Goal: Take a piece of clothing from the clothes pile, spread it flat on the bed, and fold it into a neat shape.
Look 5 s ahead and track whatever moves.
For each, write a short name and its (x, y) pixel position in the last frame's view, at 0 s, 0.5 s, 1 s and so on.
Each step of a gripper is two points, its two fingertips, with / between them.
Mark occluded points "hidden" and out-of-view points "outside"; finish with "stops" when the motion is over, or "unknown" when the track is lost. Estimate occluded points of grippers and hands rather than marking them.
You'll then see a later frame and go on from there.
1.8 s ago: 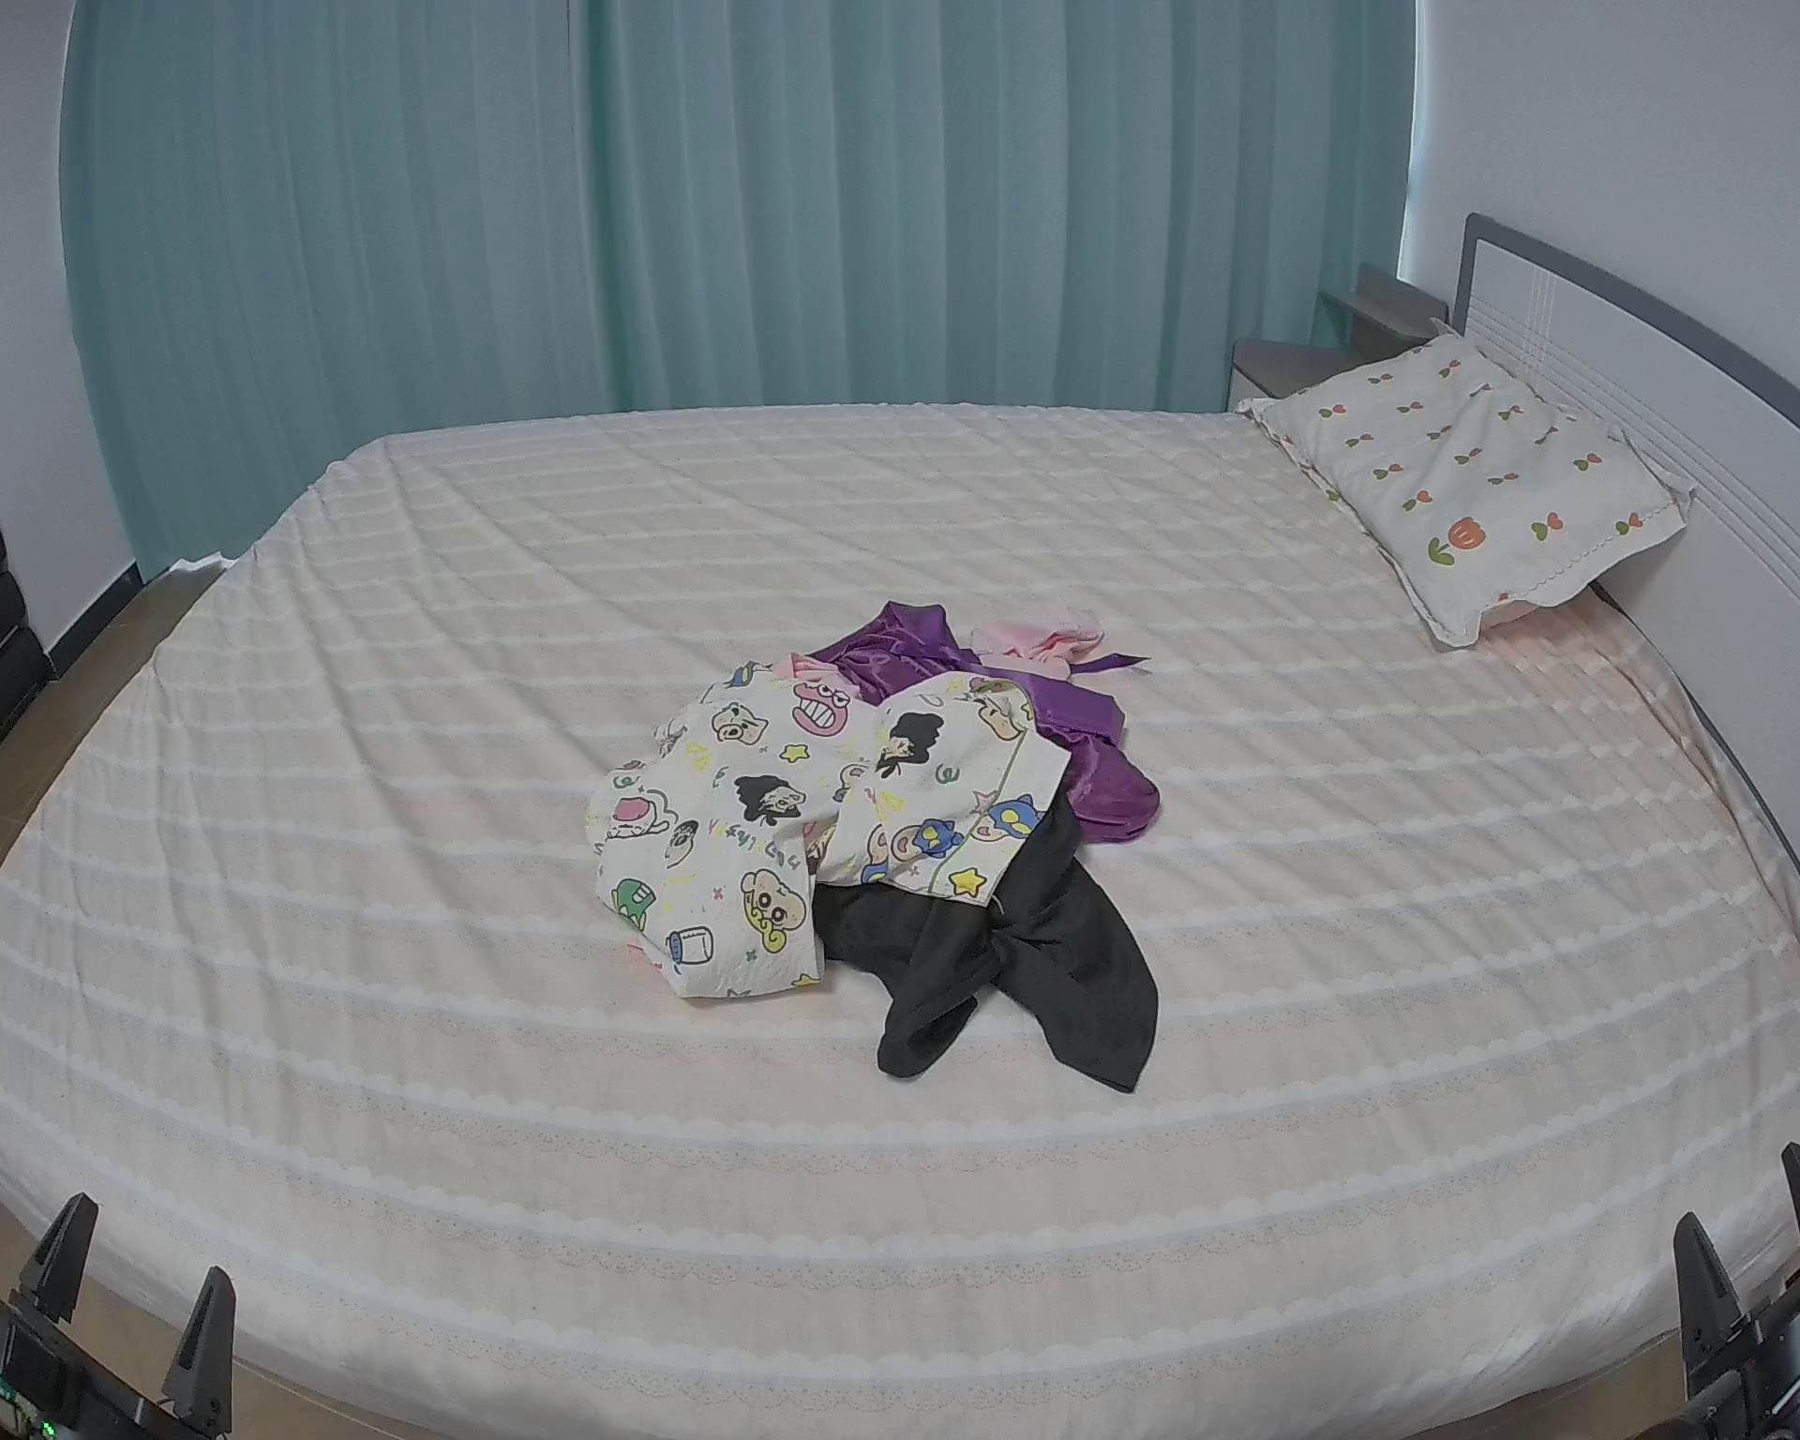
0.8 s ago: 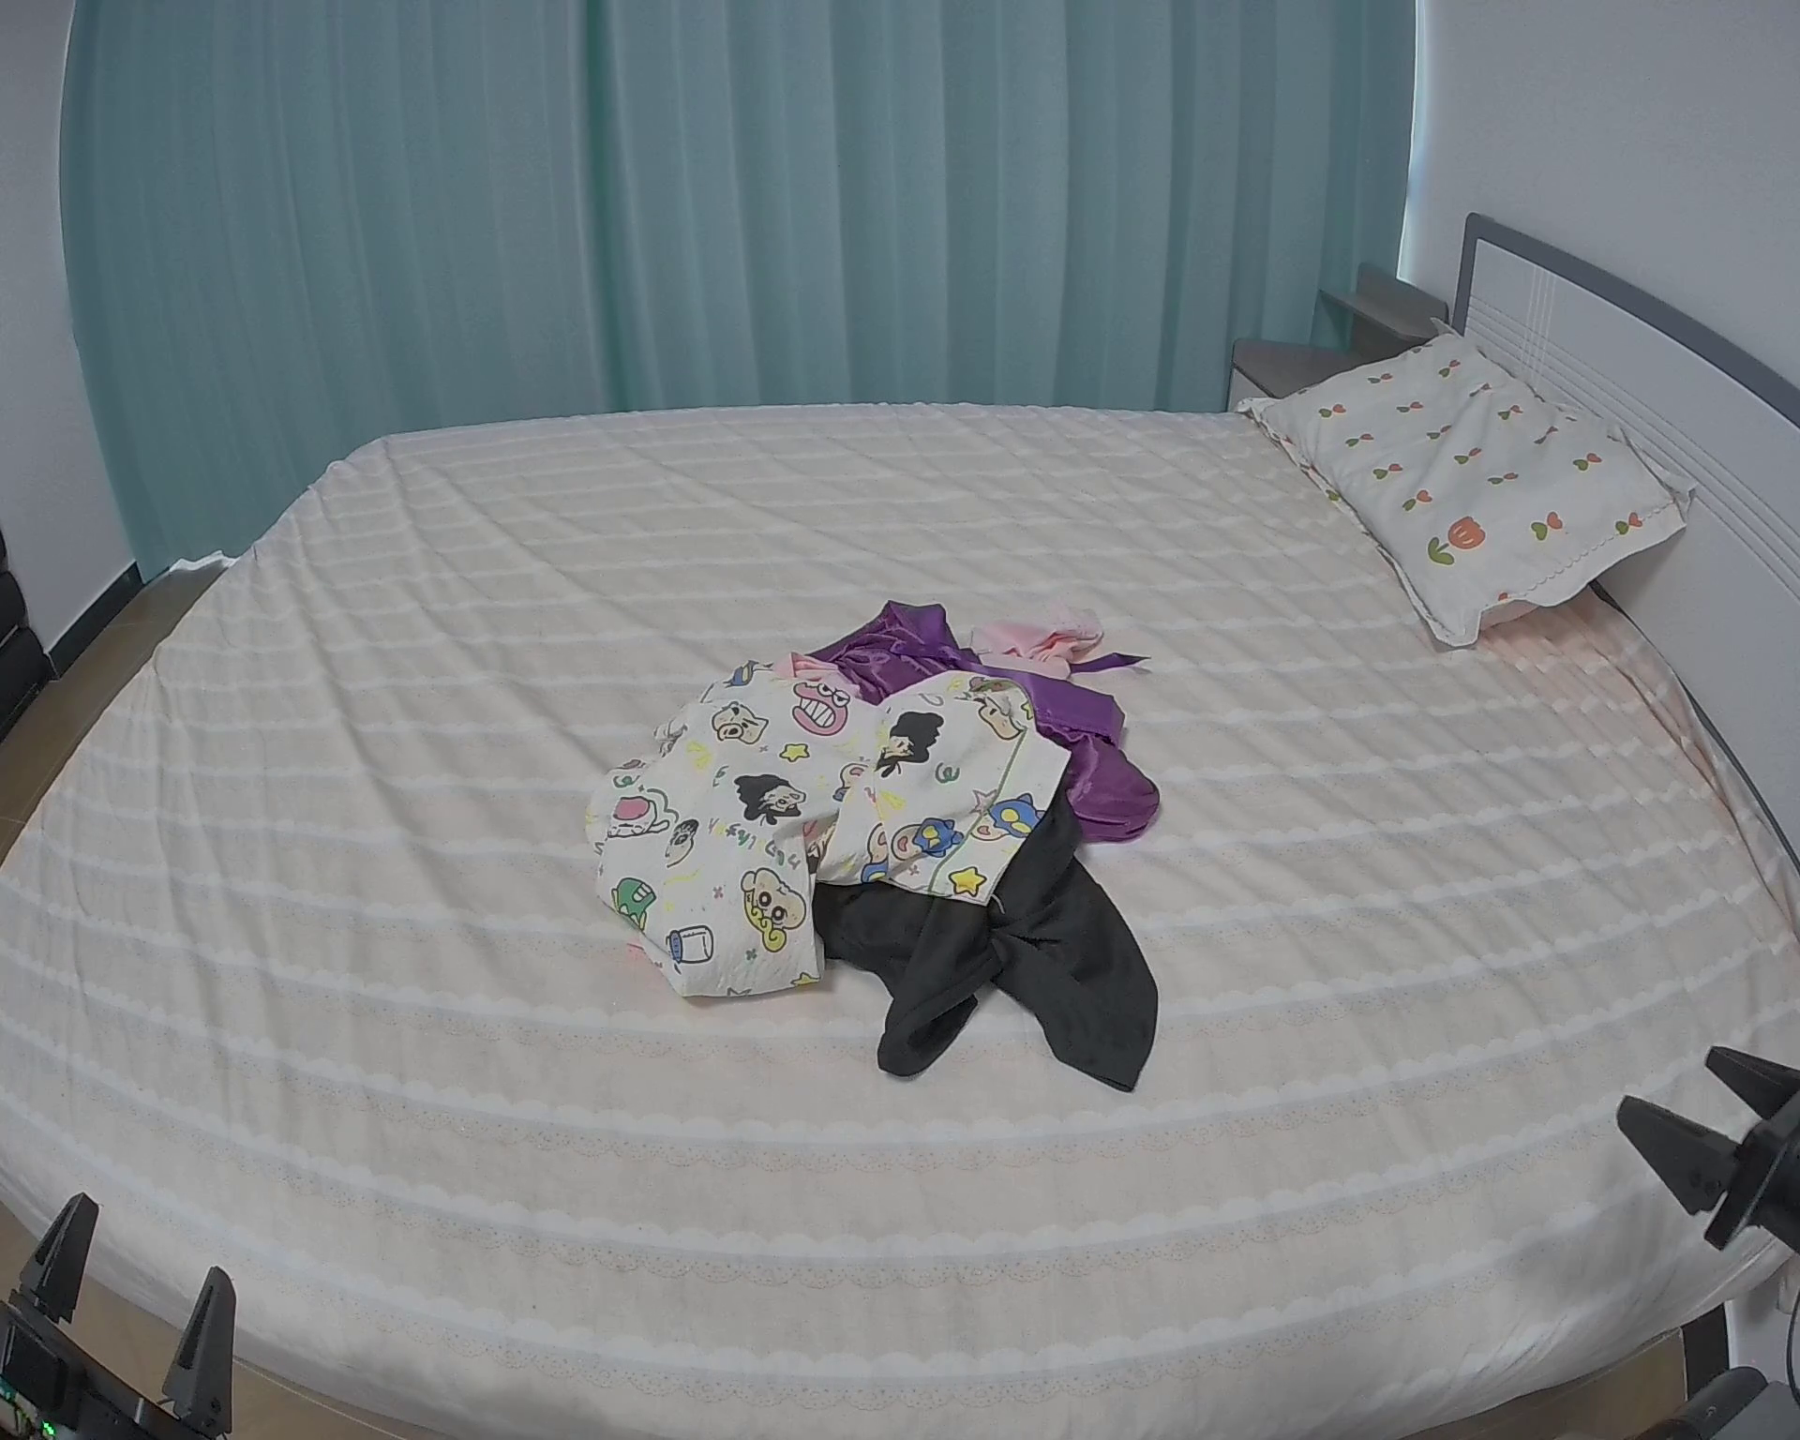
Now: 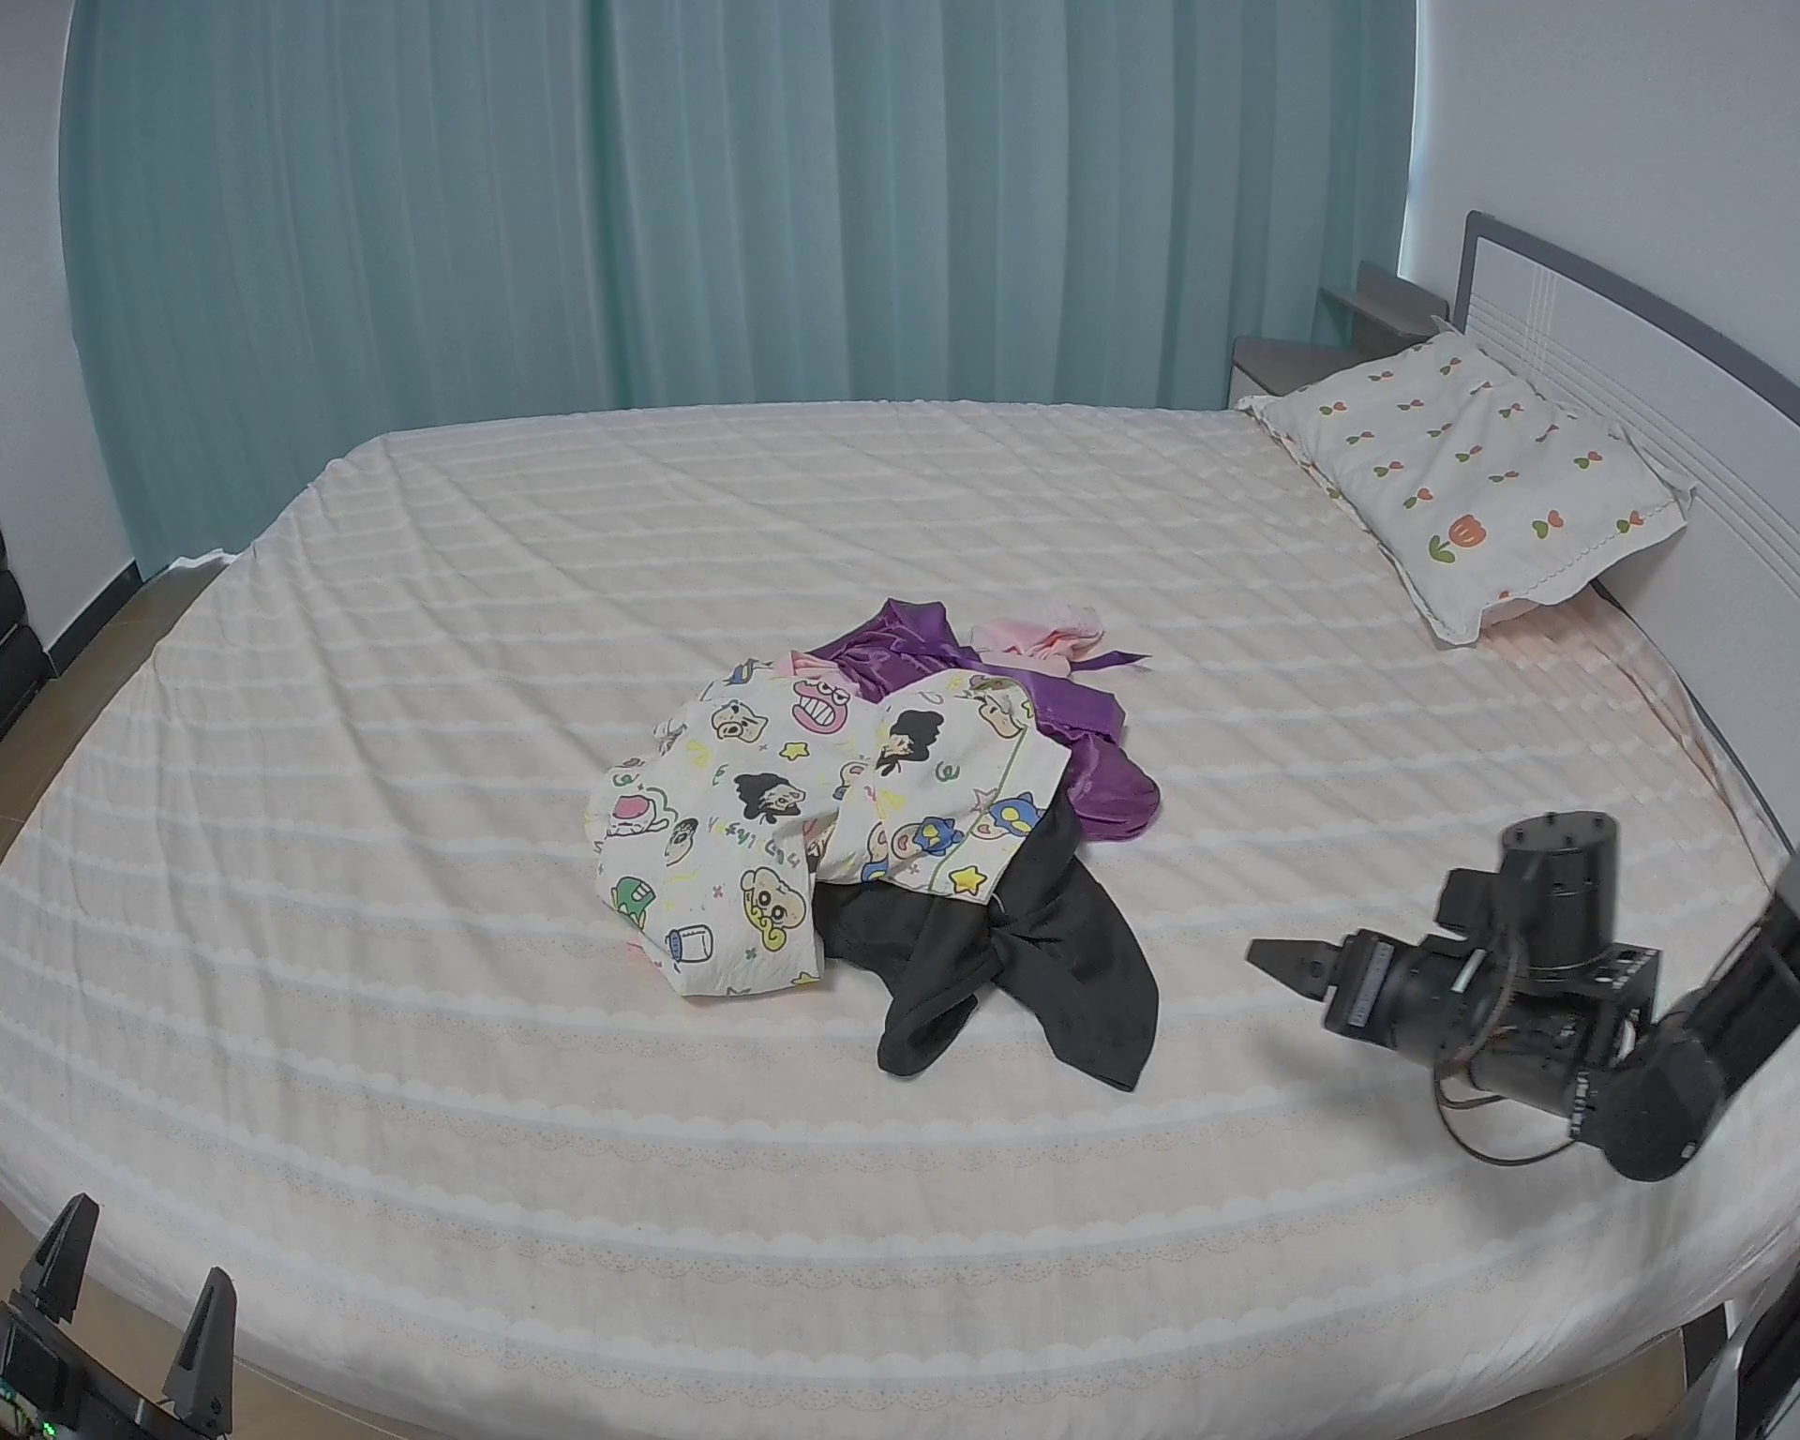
black T-shirt: (996, 934) (996, 934) (990, 932) (1002, 933) (1028, 938) (1035, 939) (1035, 939) (1035, 939) (1035, 939) (1033, 928) (1024, 880)
robot's left gripper: (91, 1201)/(220, 1273) (92, 1201)/(220, 1274) (92, 1201)/(220, 1274) (92, 1201)/(221, 1274) (23, 1099)/(130, 1167) (236, 1001)/(365, 1075) (553, 1008)/(705, 1031) (781, 1005)/(932, 1005) (817, 1005)/(955, 1000) (892, 993)/(924, 990) (850, 853)/(861, 850)
robot's right gripper: (1259, 946)/(1364, 982) (1072, 988)/(1185, 1019) (1043, 1004)/(1135, 1027) (1138, 1040)/(1145, 1042) (1200, 1068)/(1206, 1071) (1210, 1067)/(1215, 1070) (1210, 1074)/(1215, 1077) (1209, 1081)/(1214, 1084) (1205, 1076)/(1210, 1079) (1202, 1073)/(1208, 1076) (1227, 942)/(1232, 946)

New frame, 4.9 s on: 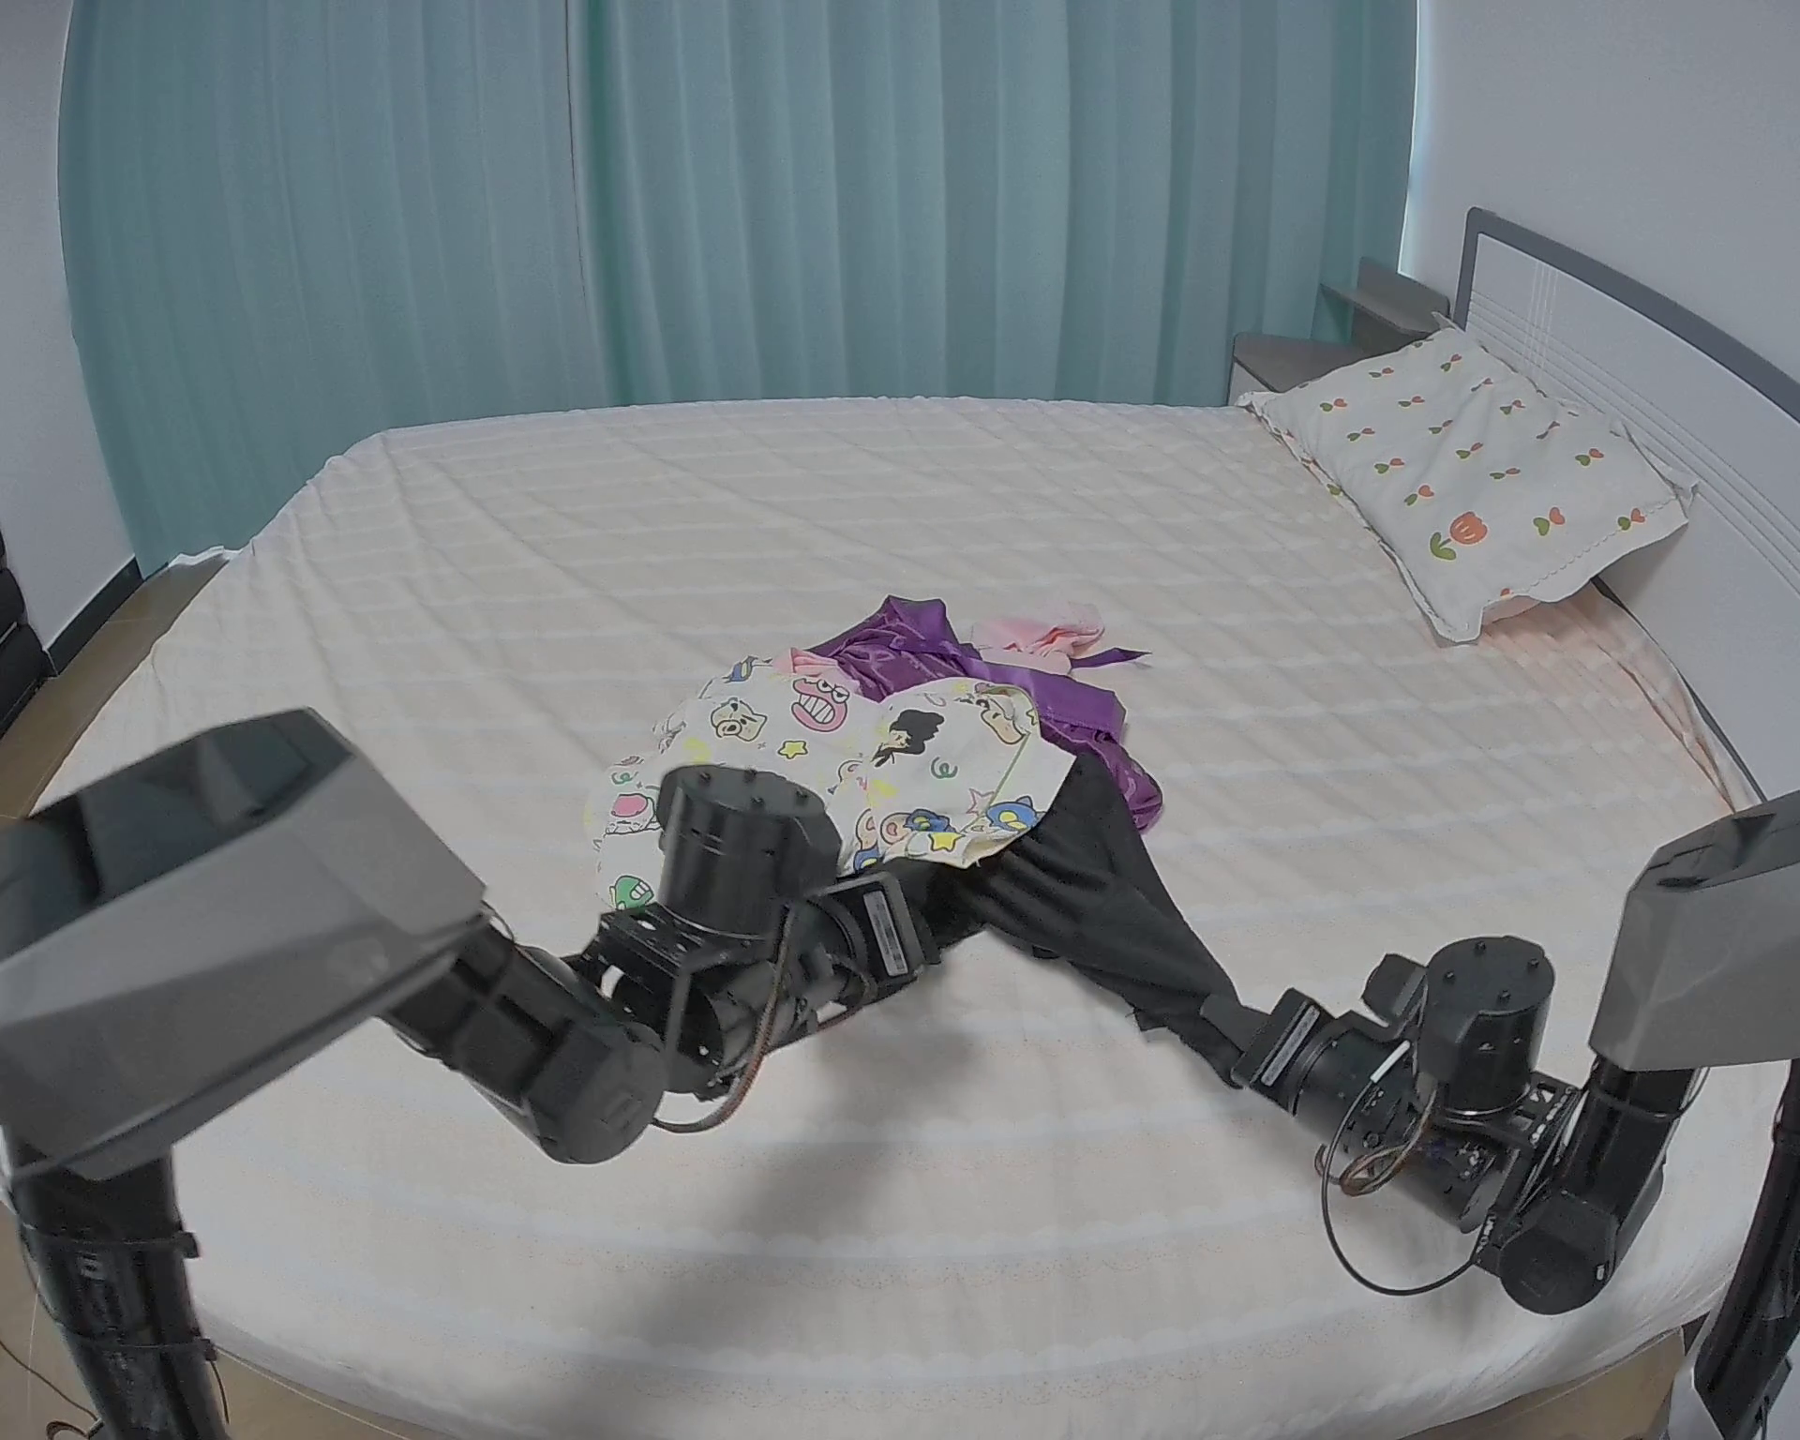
black T-shirt: (1029, 906) (1001, 776) (990, 727) (1003, 801) (1015, 874) (1032, 884) (1049, 879) (1054, 875) (1057, 872) (1046, 889) (1033, 901)
robot's left gripper: (872, 910)/(883, 907) (696, 557)/(708, 550) (541, 397)/(552, 387) (693, 610)/(706, 603) (775, 701)/(789, 695) (798, 710)/(812, 704) (839, 773)/(854, 768) (873, 806)/(887, 802) (877, 798)/(891, 794) (879, 783)/(894, 778) (877, 771)/(891, 766)
robot's right gripper: (1214, 1003)/(1219, 1007) (1372, 459)/(1375, 466) (1543, 188)/(1544, 196) (1371, 454)/(1374, 461) (1329, 543)/(1333, 549) (1400, 522)/(1403, 529) (1349, 613)/(1352, 618) (1383, 636)/(1386, 641) (1418, 631)/(1421, 636) (1455, 620)/(1458, 626) (1477, 617)/(1480, 623)

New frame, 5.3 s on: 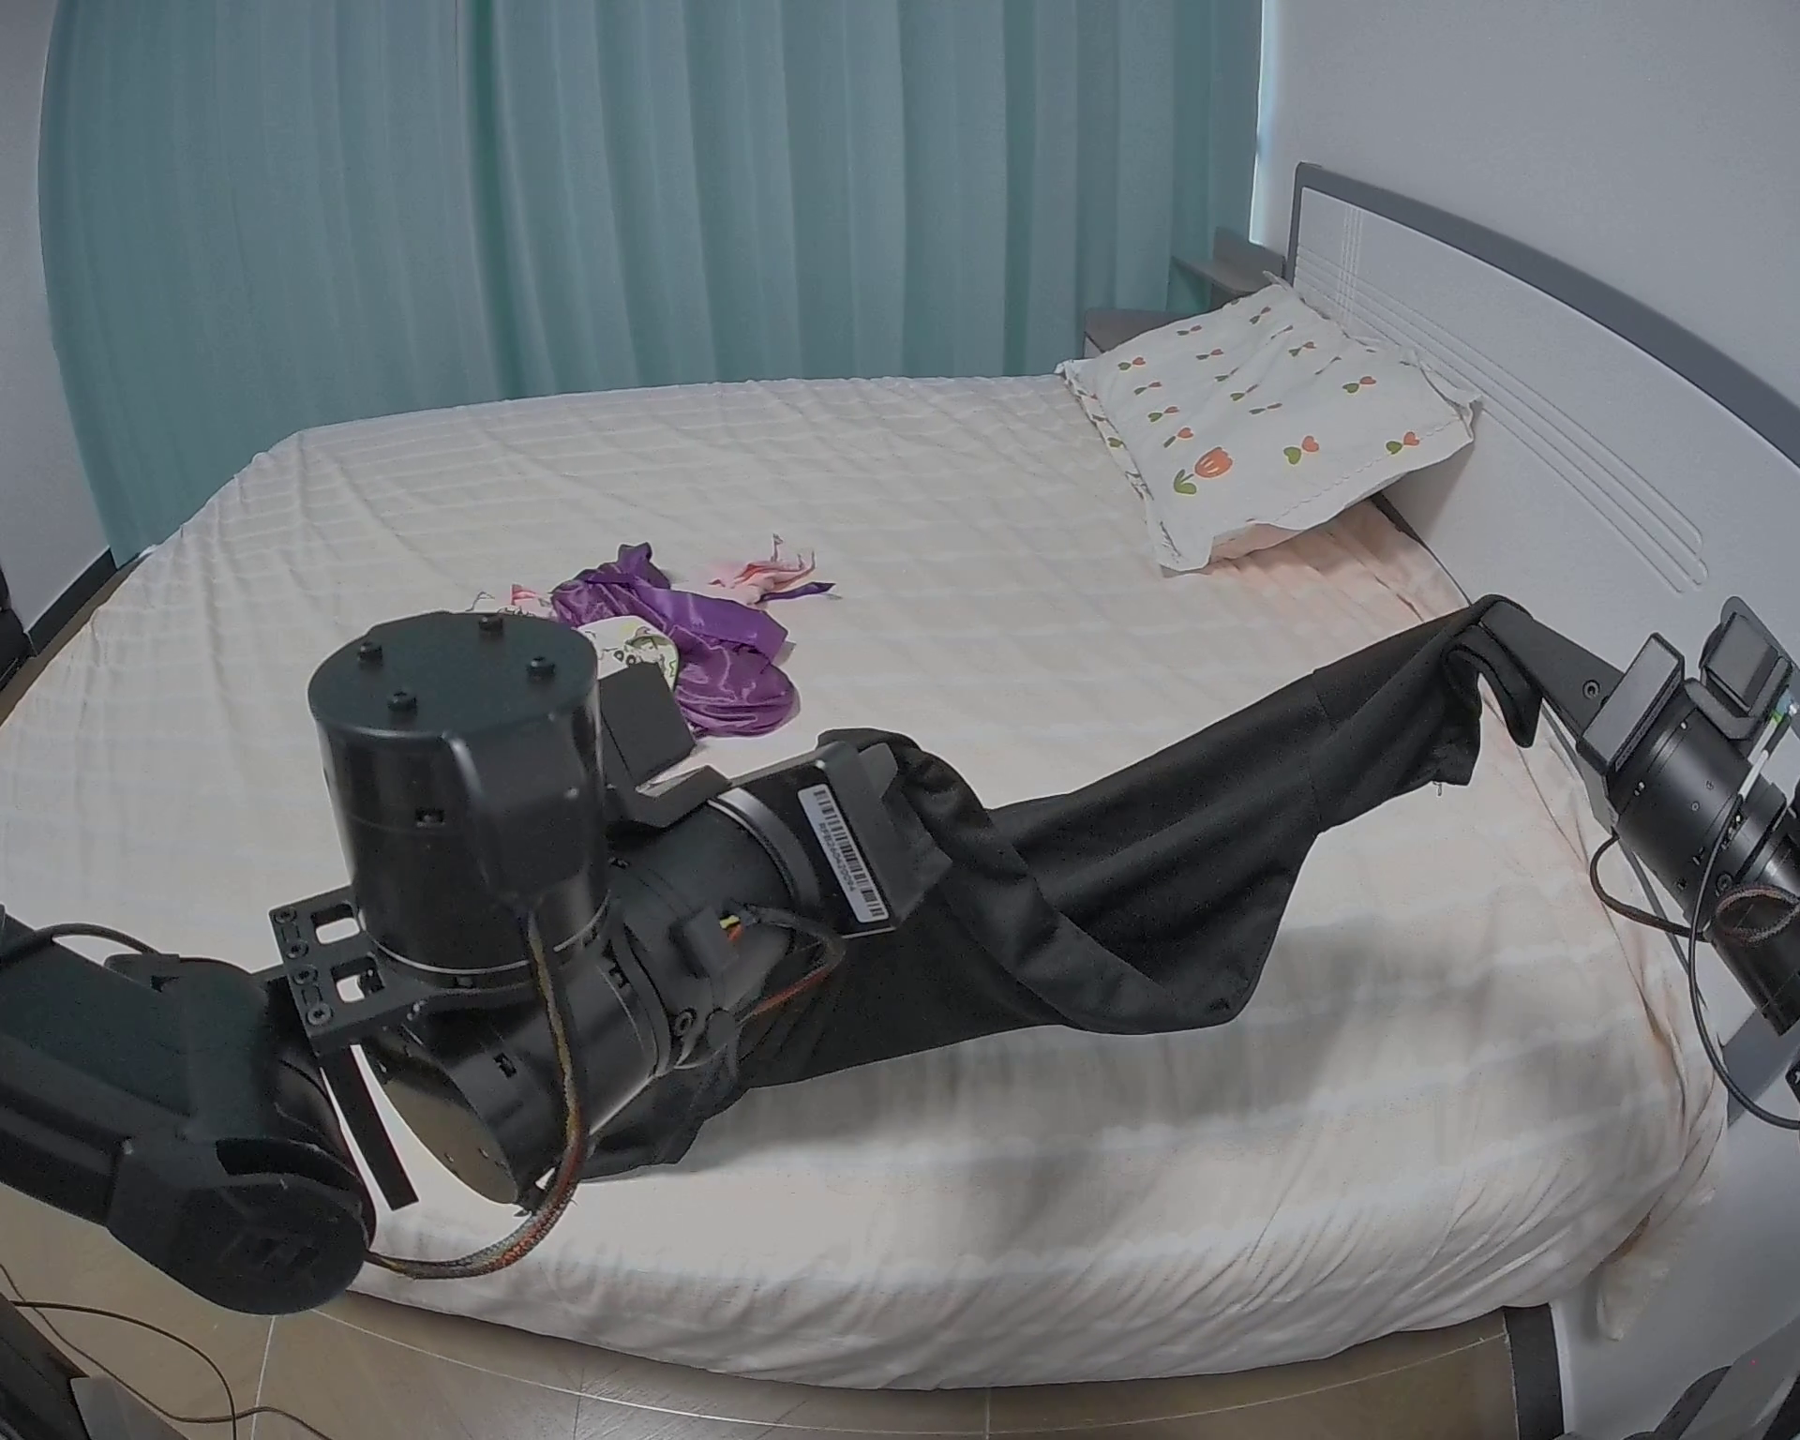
black T-shirt: (1029, 911) (1029, 939) (1058, 924) (1086, 909) (1114, 894) (1093, 958) (1073, 1022) (1037, 1118) (1029, 1137) stops
robot's left gripper: (869, 764)/(884, 760) (859, 752)/(873, 746) (736, 660)/(750, 653) (556, 533)/(567, 523) (621, 659)/(632, 650) (618, 660)/(628, 652) (664, 731)/(673, 724) (699, 807)/(737, 773) (612, 855)/(704, 763) (566, 915)/(659, 821) (601, 997)/(680, 883)
robot's right gripper: (1496, 612)/(1499, 617) (1522, 661)/(1524, 667) (1678, 590)/(1674, 595) (1781, 147)/(1778, 156) (1463, 235)/(1465, 243) (1375, 241)/(1377, 248) (1330, 367)/(1334, 372) (1251, 511)/(1296, 571) (1297, 642)/(1361, 720) (1362, 868)/(1425, 937) (1340, 966)/(1398, 1034)

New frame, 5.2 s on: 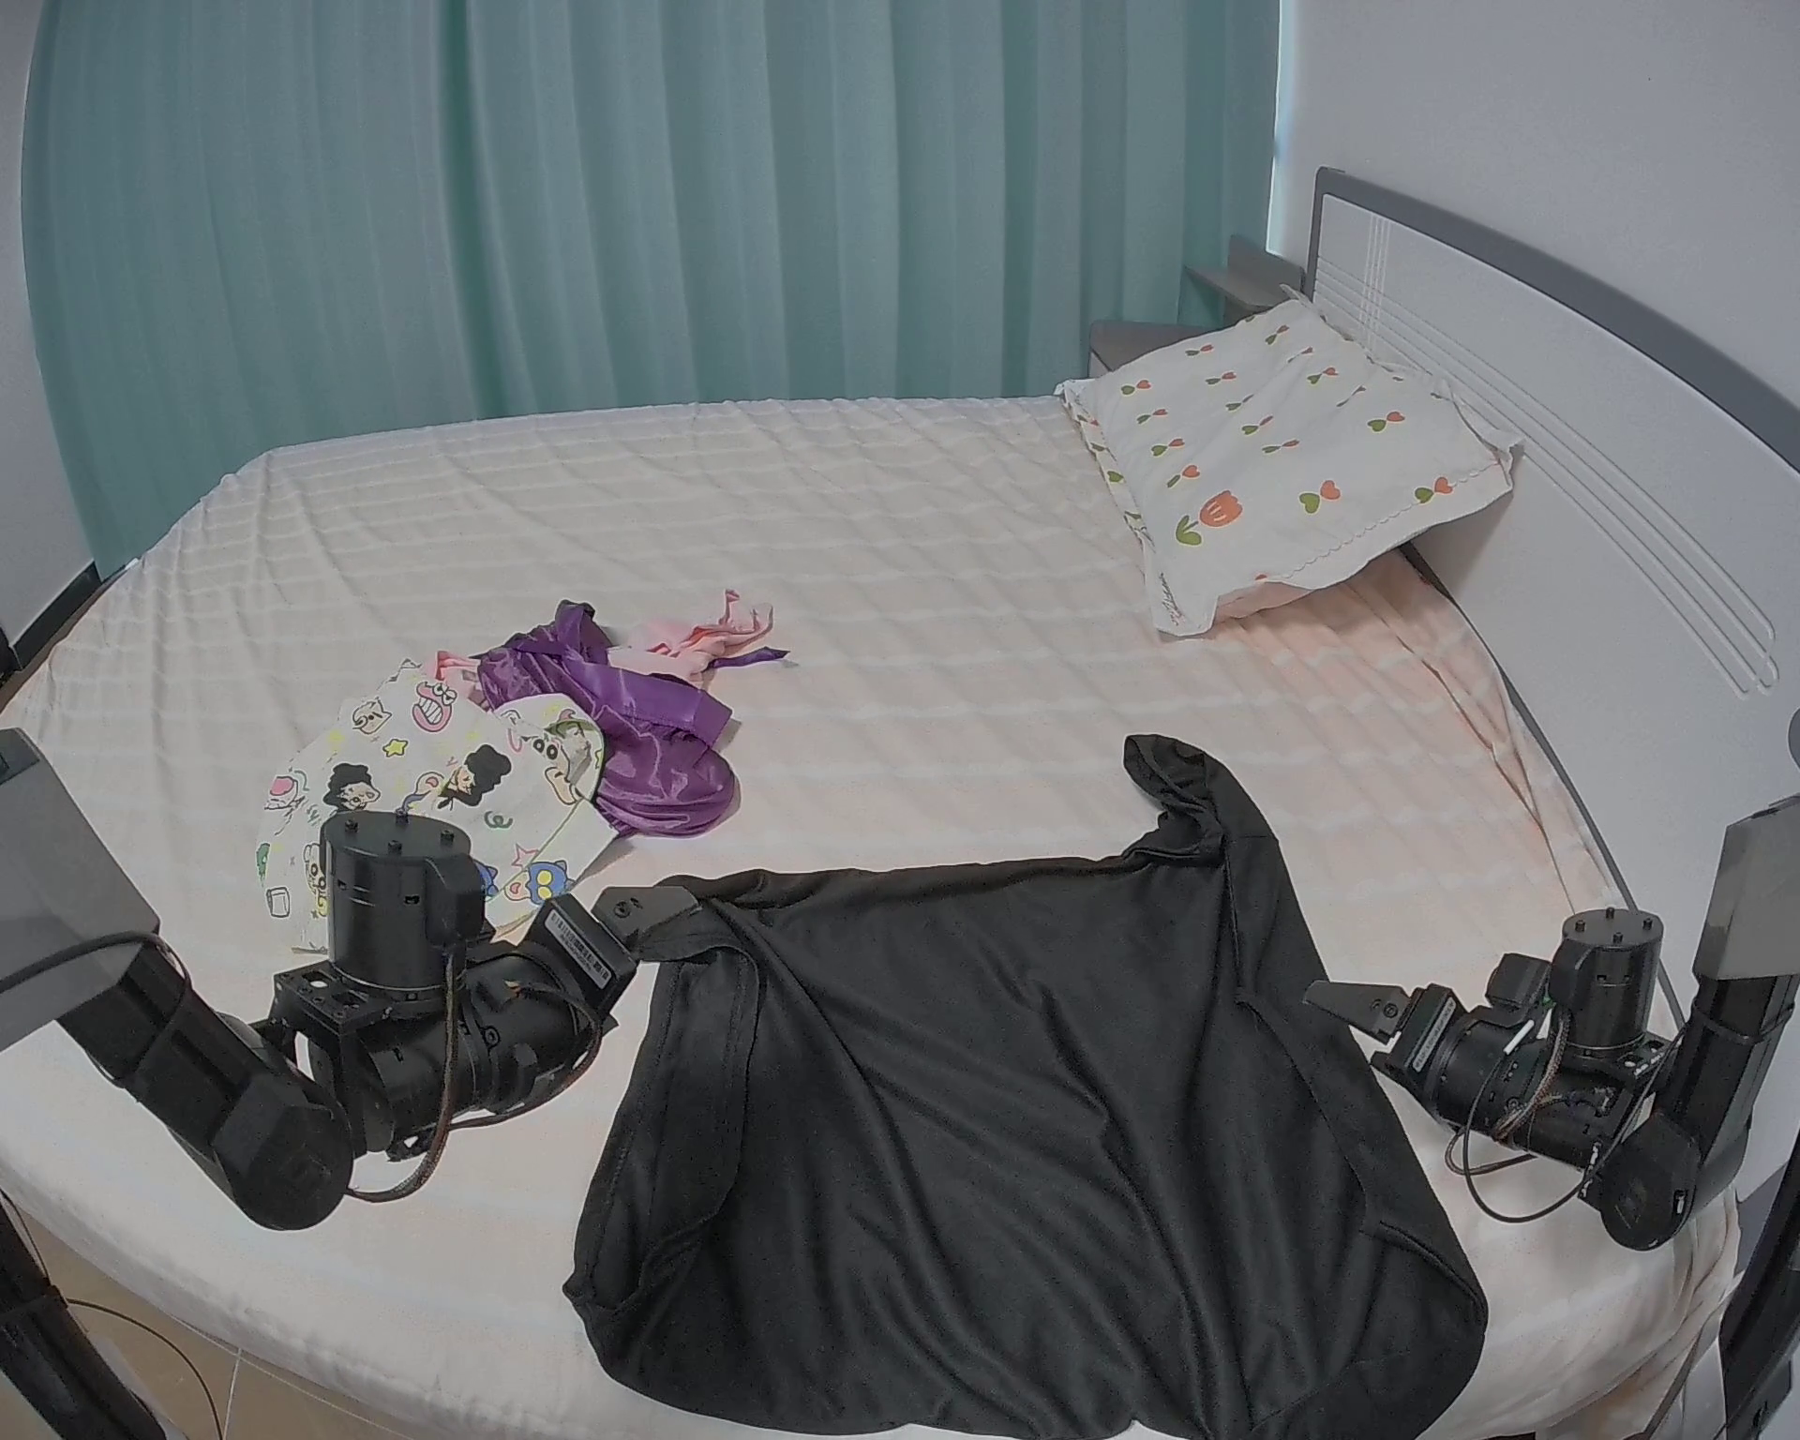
black T-shirt: (1029, 1136) (1029, 1136) (1029, 1136) (1033, 1134) (1043, 1130) (1046, 1128) (1048, 1089) (1051, 1015) (1052, 992) stops
robot's left gripper: (611, 1016)/(690, 904) (630, 1047)/(710, 940) (631, 1049)/(712, 942) (629, 1046)/(709, 939) (629, 1045)/(709, 938) (615, 1075)/(698, 971) (599, 1110)/(685, 1009) (607, 1201)/(707, 1118) (604, 1188)/(703, 1105) (616, 1079)/(724, 1009) (646, 1073)/(720, 1059)
robot's right gripper: (1314, 990)/(1376, 1054) (1251, 1018)/(1326, 1073) (1204, 1026)/(1289, 1076) (1309, 938)/(1385, 1001) (1428, 854)/(1487, 928) (1417, 862)/(1475, 934) (1436, 865)/(1494, 940) (1450, 952)/(1505, 1028) (1429, 985)/(1483, 1060) (1440, 974)/(1493, 1051) (1440, 972)/(1493, 1049)

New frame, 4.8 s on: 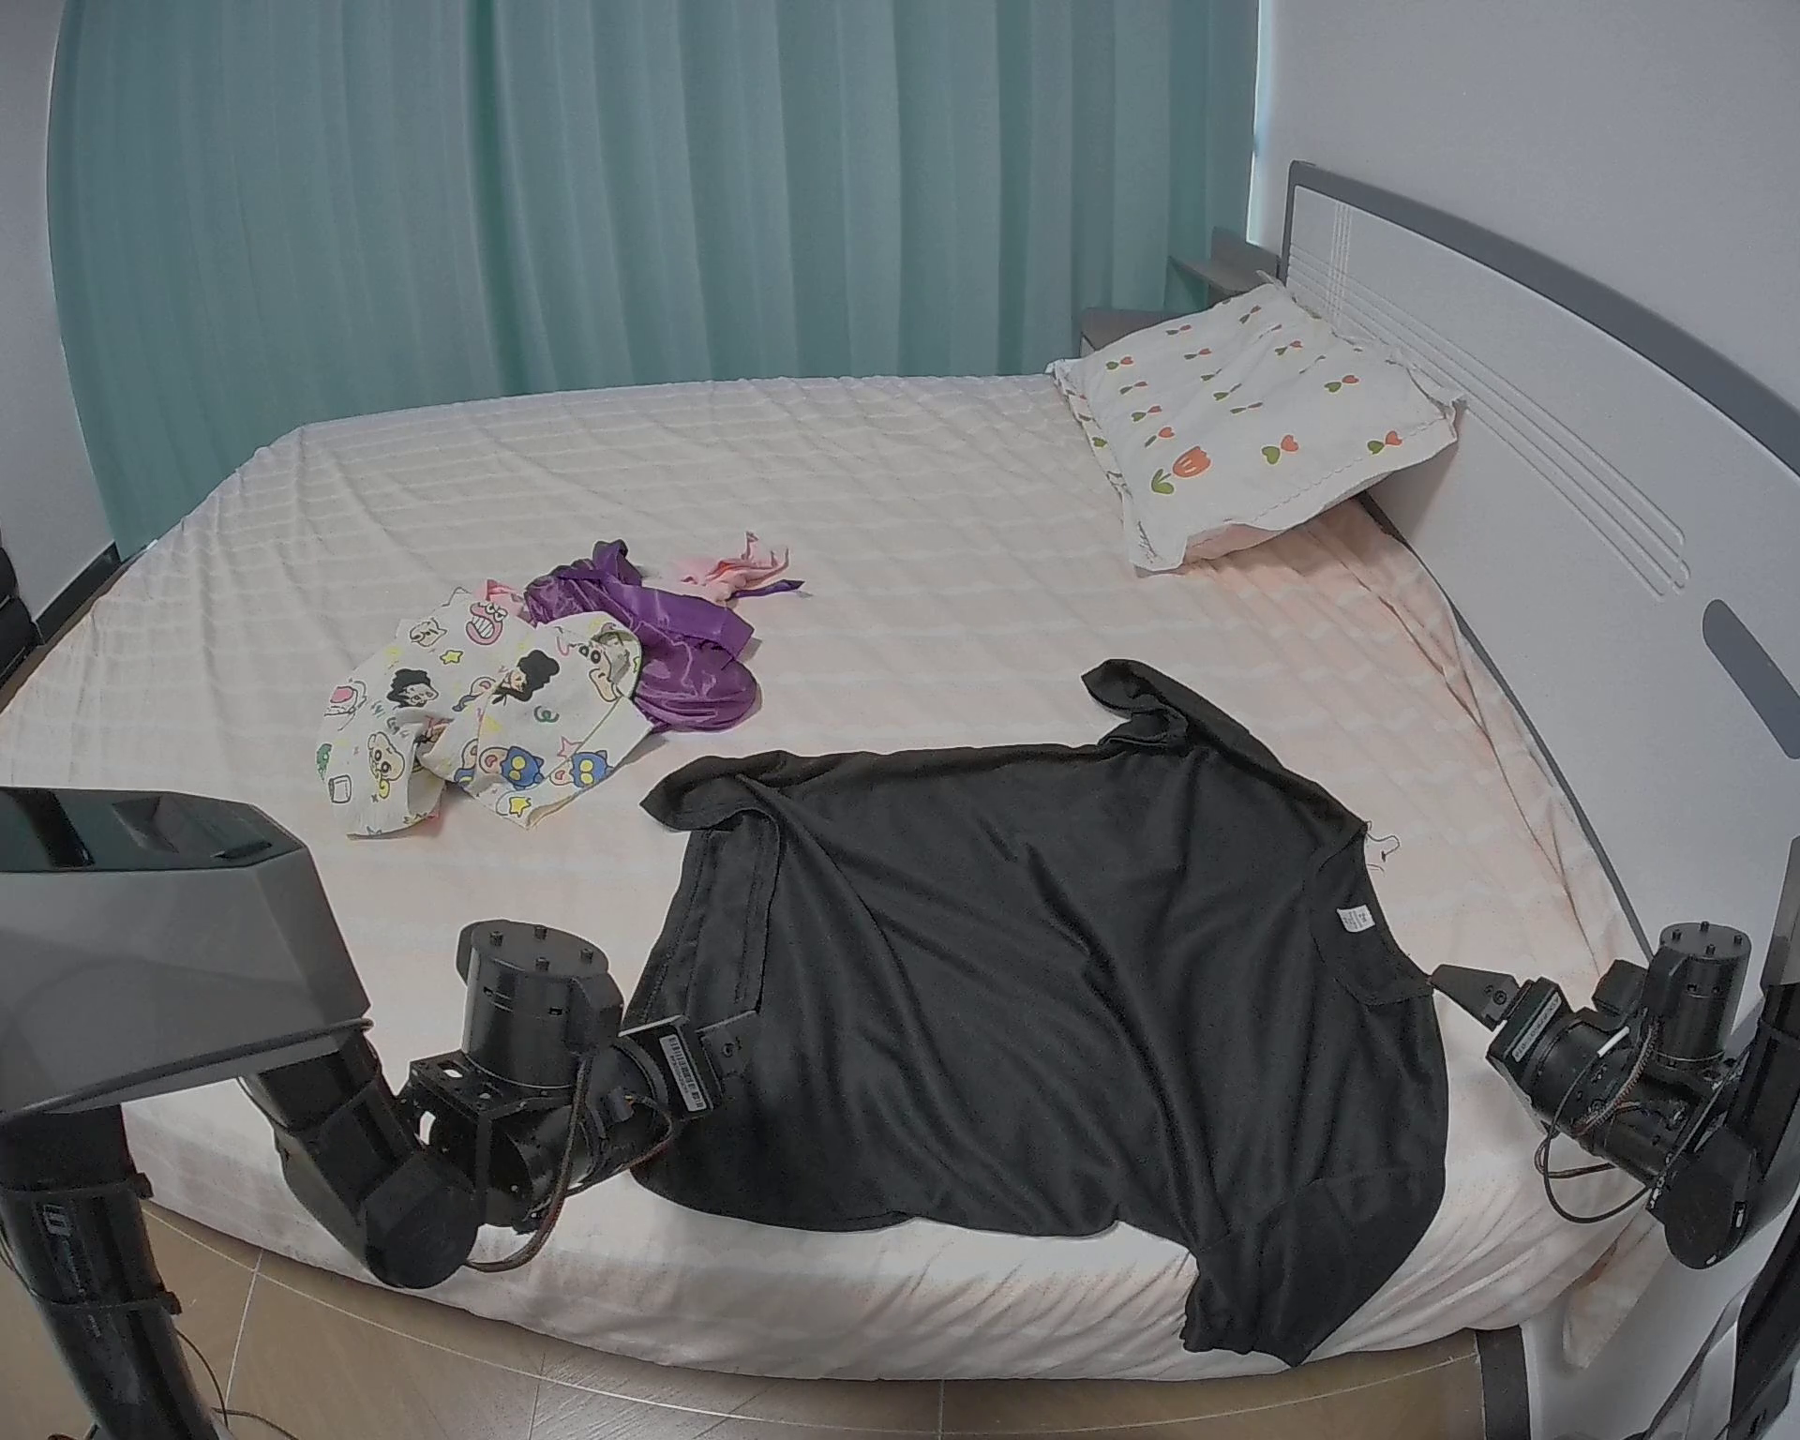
black T-shirt: (1052, 987) (1046, 993) (1034, 998) (1023, 1002) (1019, 1007) (1025, 1020) (1029, 1027) (1029, 1027) (1031, 1059) (1035, 1133) (1035, 1176)
robot's left gripper: (625, 1058)/(752, 1023) (624, 1102)/(632, 1101) (539, 1183)/(547, 1183) (504, 1179)/(512, 1177) (489, 1177)/(496, 1175) (472, 1218)/(479, 1217) (436, 1237)/(537, 1216) (435, 1105)/(546, 1050) (476, 1045)/(569, 966) (476, 1060)/(564, 977) (487, 1070)/(576, 989)
robot's right gripper: (1439, 973)/(1492, 1050) (1440, 972)/(1493, 1049) (1445, 986)/(1505, 1053) (1410, 1069)/(1477, 1121) (1415, 1142)/(1419, 1144) (1483, 1144)/(1487, 1145) (1454, 1123)/(1504, 1140) (1465, 981)/(1534, 1020) (1451, 919)/(1508, 977) (1435, 935)/(1494, 993) (1423, 949)/(1483, 1005)

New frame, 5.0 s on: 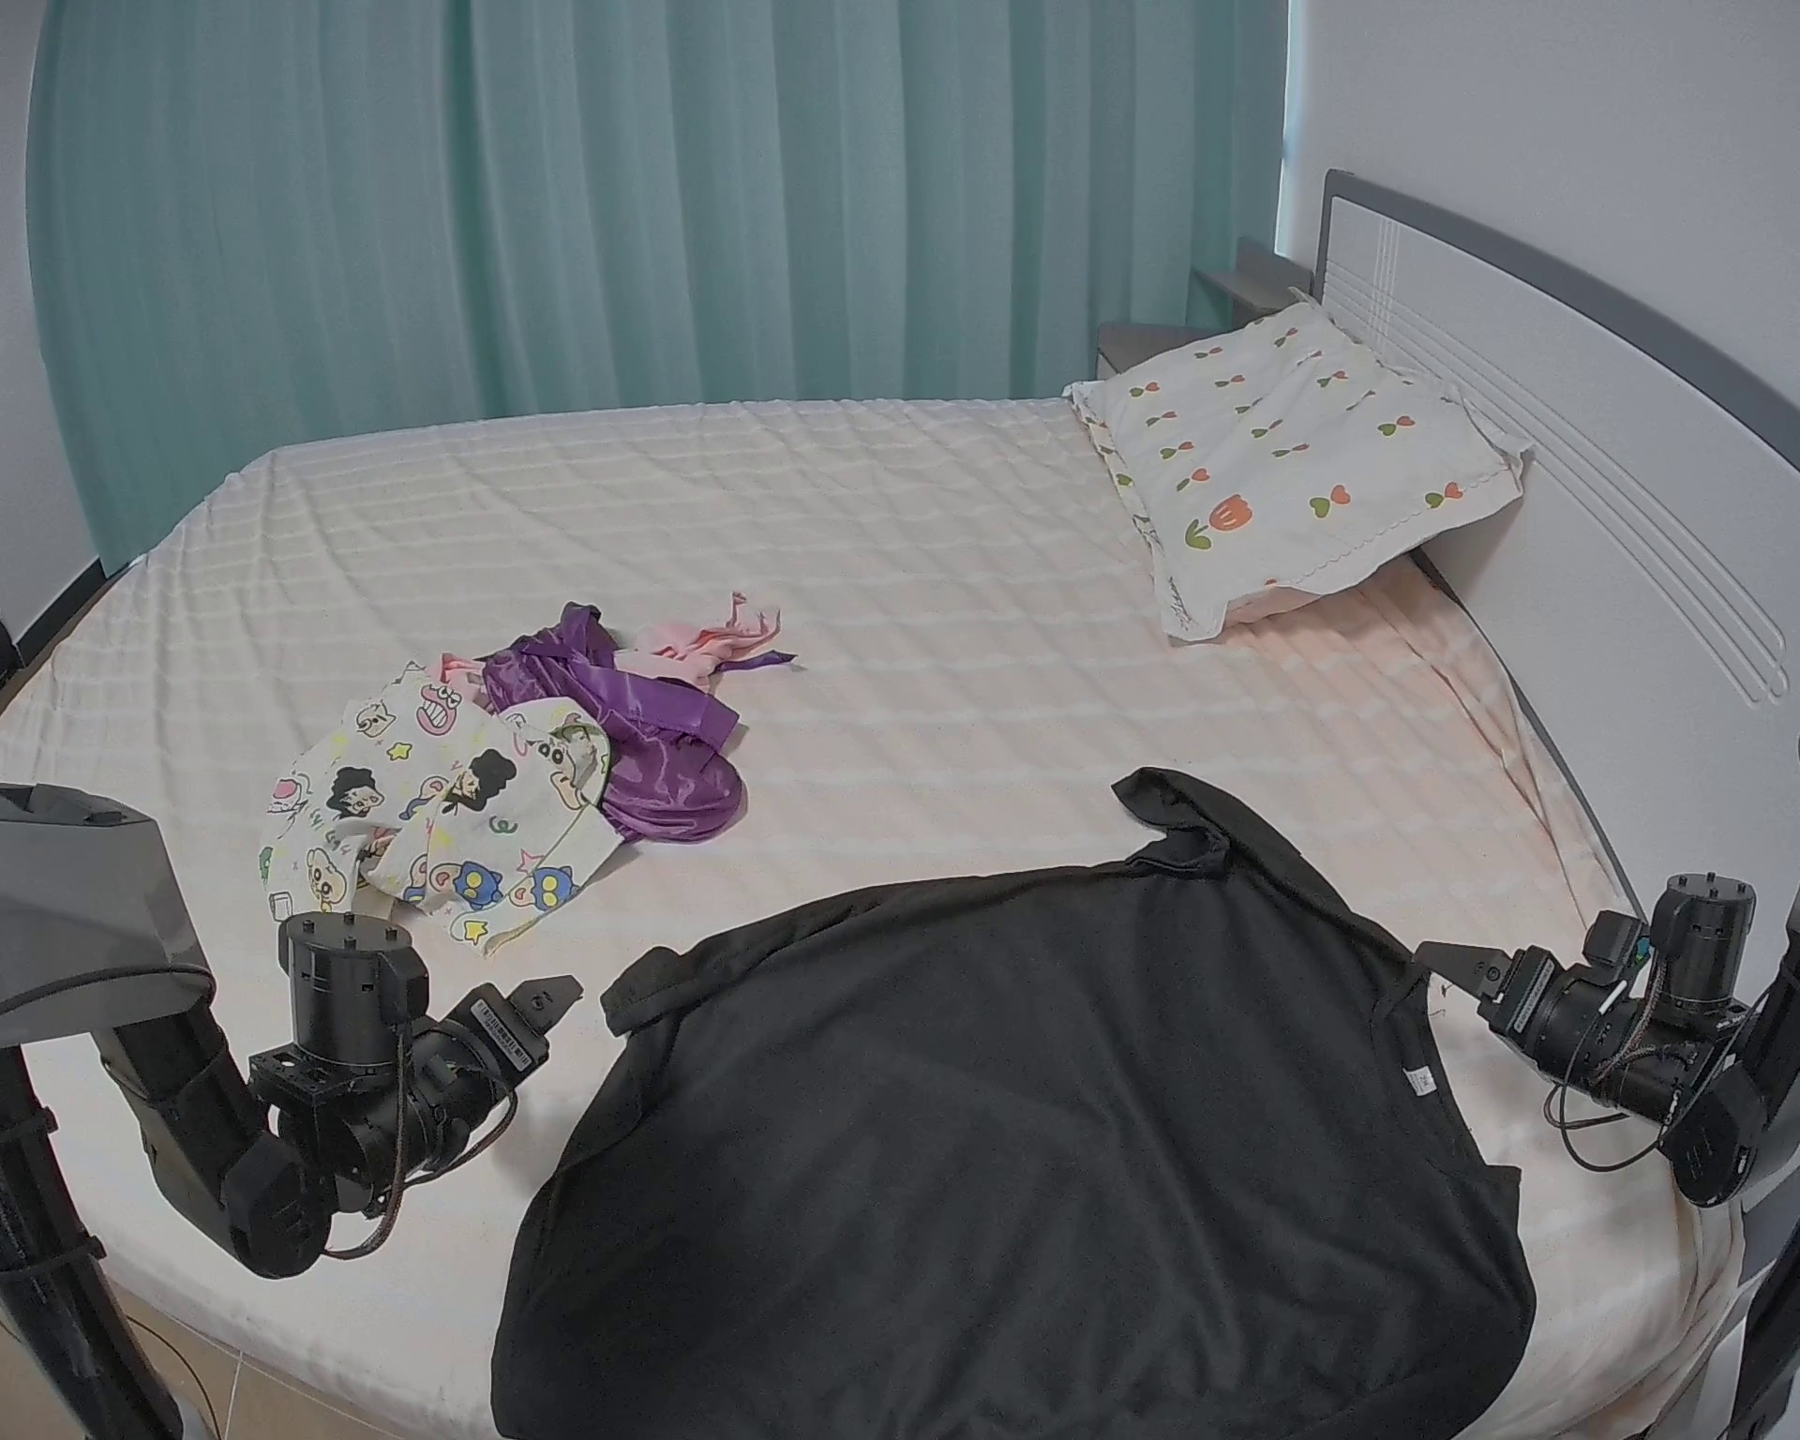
robot's left gripper: (487, 1070)/(576, 989) (543, 1068)/(634, 985) (572, 1036)/(672, 960) (604, 1010)/(701, 954) (612, 915)/(617, 911) (585, 884)/(597, 875) (539, 914)/(630, 847) (526, 969)/(611, 881) (568, 1015)/(650, 915) (569, 1037)/(650, 937) (568, 1039)/(648, 939)
robot's right gripper: (1423, 949)/(1483, 1005) (1421, 953)/(1481, 1008) (1417, 956)/(1478, 1011) (1413, 959)/(1475, 1013) (1410, 965)/(1471, 1019) (1406, 972)/(1468, 1026) (1408, 970)/(1468, 1025) (1377, 861)/(1428, 942) (1221, 784)/(1280, 878) (1157, 781)/(1223, 869) (1187, 727)/(1252, 811)

